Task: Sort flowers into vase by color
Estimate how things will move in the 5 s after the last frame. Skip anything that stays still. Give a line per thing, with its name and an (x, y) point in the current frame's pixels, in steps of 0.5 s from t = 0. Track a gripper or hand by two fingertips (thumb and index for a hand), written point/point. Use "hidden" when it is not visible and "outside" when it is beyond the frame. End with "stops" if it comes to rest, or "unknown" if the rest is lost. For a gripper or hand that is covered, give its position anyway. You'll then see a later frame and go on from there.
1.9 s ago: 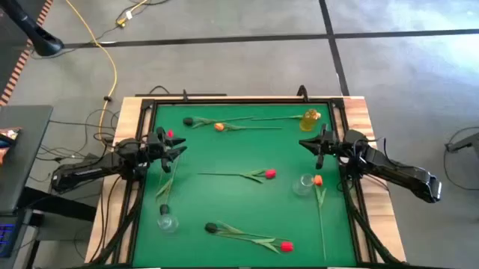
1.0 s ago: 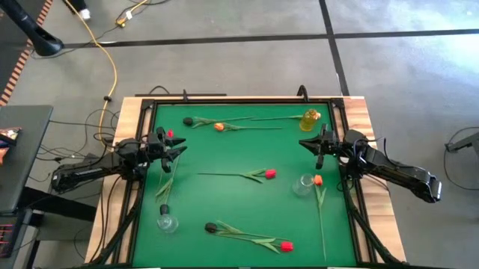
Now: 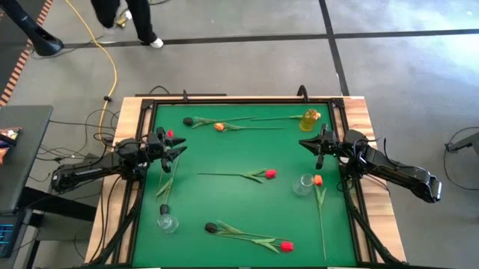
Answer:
robot's left gripper: (186, 141)/(187, 148) (185, 139)/(187, 146) (185, 141)/(185, 143) (184, 138)/(184, 141) (192, 133)/(193, 138) (202, 130)/(203, 136) (204, 131)/(206, 136) (204, 129)/(206, 134) stops
robot's right gripper: (298, 143)/(299, 142) (298, 143)/(299, 142) (299, 142)/(299, 140) (300, 139)/(300, 138) (308, 142)/(309, 142) (321, 175)/(322, 175) (326, 200)/(327, 200) (318, 212)/(326, 209) (316, 214)/(324, 212) (319, 213)/(323, 212) (323, 208)/(324, 208)

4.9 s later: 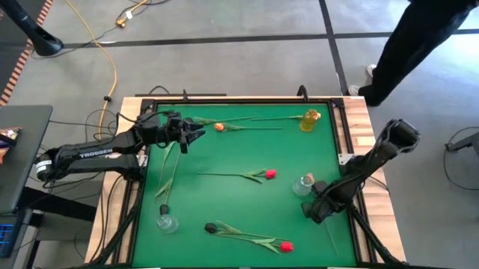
orange tulip: (321, 208) (327, 191) (321, 156) (330, 98) (323, 79) (321, 77) (317, 82) (315, 90) (314, 96) stops
robot's left gripper: (204, 126)/(205, 131) (204, 127)/(205, 132) (204, 127)/(205, 132) (204, 127)/(205, 132) (199, 118)/(203, 122) (199, 117)/(202, 121) (198, 118)/(202, 120) (198, 118)/(202, 120) (198, 118)/(202, 121) (202, 126)/(204, 129) (201, 132)/(204, 136)
robot's right gripper: (322, 210)/(322, 210) (329, 190)/(329, 190) (322, 157)/(322, 157) (326, 104)/(326, 104) (319, 82)/(319, 82) (318, 82)/(318, 82) (316, 87)/(317, 87) (316, 97)/(317, 97) (312, 103)/(318, 101) (310, 113)/(318, 109) (289, 138)/(294, 130)

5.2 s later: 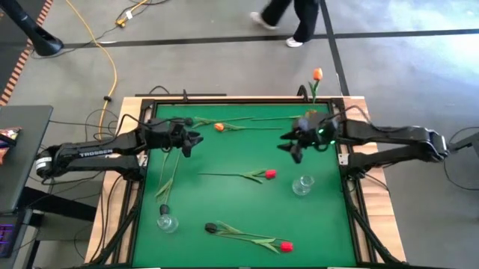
orange tulip: (243, 127) (243, 127) (243, 127) (243, 127) (243, 127) (241, 116) (238, 106) (271, 90) (312, 78) (328, 75) (328, 76)
robot's left gripper: (200, 135)/(203, 139) (199, 140)/(202, 144) (199, 140)/(202, 144) (199, 139)/(202, 143) (197, 138)/(201, 142) (197, 137)/(201, 141) (195, 133)/(199, 137) (196, 127)/(200, 131) (190, 121)/(195, 124) stops
robot's right gripper: (275, 147)/(279, 138) (246, 149)/(250, 140) (240, 135)/(243, 127) (246, 135)/(248, 126) (249, 136)/(250, 130) (250, 131)/(250, 130) (244, 116)/(244, 116) (270, 96)/(270, 96) (315, 83)/(315, 83) (328, 82)/(329, 82) (328, 81)/(329, 81)

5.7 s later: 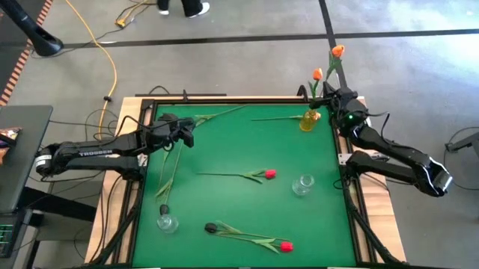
orange tulip: (328, 76) (330, 84) (324, 88) (321, 94) (318, 97) stops
robot's left gripper: (190, 122)/(196, 125) (190, 122)/(196, 125) (190, 121)/(195, 124) (192, 123)/(197, 126) (202, 119)/(206, 123) (238, 117)/(241, 123) (261, 111)/(262, 117) (254, 118)/(256, 123) (256, 122)/(257, 127) (254, 124)/(254, 128) (254, 125)/(254, 128)
robot's right gripper: (323, 82)/(323, 82) (324, 89)/(324, 89) (320, 94)/(320, 94) (317, 95)/(321, 94) (308, 103)/(318, 100) (309, 116)/(317, 110) (302, 131)/(309, 123) (301, 136)/(306, 128) stops

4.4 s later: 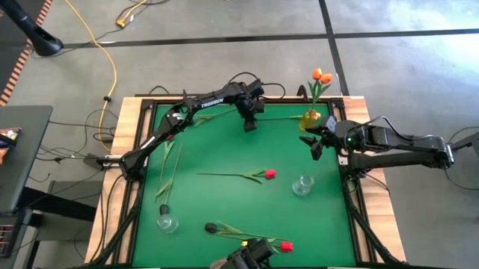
hand on the left: (228, 267)/(226, 259) (229, 267)/(228, 262) (226, 267)/(224, 260) (222, 265)/(222, 256) (225, 264)/(229, 252) (230, 261)/(236, 249) (228, 260)/(234, 248) (234, 262)/(239, 250) outside outside outside
robot's left gripper: (254, 123)/(255, 128) (254, 125)/(254, 128) (249, 126)/(250, 129) (238, 126)/(238, 129) (241, 116)/(240, 119) (252, 118)/(251, 121) (253, 112)/(252, 116) (267, 107)/(268, 110) (275, 108)/(275, 110) (270, 114)/(271, 117) (275, 108)/(275, 111)

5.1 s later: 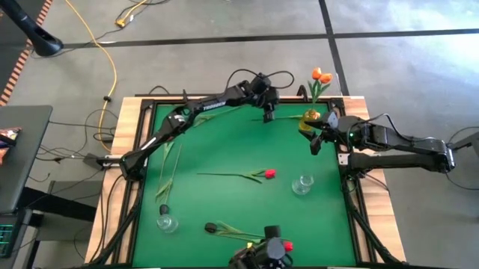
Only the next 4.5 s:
robot's left gripper: (278, 103)/(279, 107) (276, 88)/(277, 90) (251, 82)/(252, 85) (222, 97)/(223, 100) (215, 92)/(216, 94) (214, 90)/(216, 93) (214, 90)/(216, 93) (214, 90)/(216, 93) (215, 91)/(216, 94) (211, 88)/(212, 89)
robot's right gripper: (299, 131)/(305, 123) (298, 131)/(304, 122) (284, 132)/(288, 121) (263, 123)/(267, 115) (275, 122)/(278, 114) (283, 123)/(285, 116) (281, 123)/(281, 120) (278, 120)/(278, 120) (262, 103)/(262, 103) (239, 111)/(239, 111)

